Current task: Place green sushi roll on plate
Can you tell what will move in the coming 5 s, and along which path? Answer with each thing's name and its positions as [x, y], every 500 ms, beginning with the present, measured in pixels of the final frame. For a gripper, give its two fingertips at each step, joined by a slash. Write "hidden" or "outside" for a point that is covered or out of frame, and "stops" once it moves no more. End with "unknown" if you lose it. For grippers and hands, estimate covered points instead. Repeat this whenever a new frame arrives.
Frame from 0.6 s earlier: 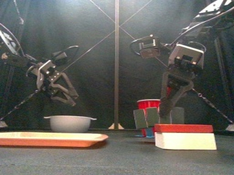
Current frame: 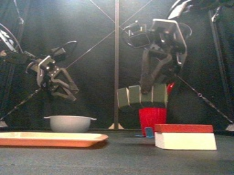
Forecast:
green sushi roll: [143, 96] [130, 93] [117, 92] [102, 101] [88, 110] [87, 113] [83, 126] [82, 129] [82, 129] stops
left gripper: [78, 92]/[75, 100] [71, 82]/[69, 91] [65, 73]/[64, 84] stops
right gripper: [144, 94]/[147, 95] [125, 90]/[137, 94] [108, 89]/[126, 95] [93, 95]/[112, 104] [79, 101]/[97, 114] [77, 103]/[97, 116] [71, 104]/[96, 120] [71, 104]/[97, 121] [72, 105]/[98, 121] [73, 105]/[99, 122] [69, 105]/[96, 123]

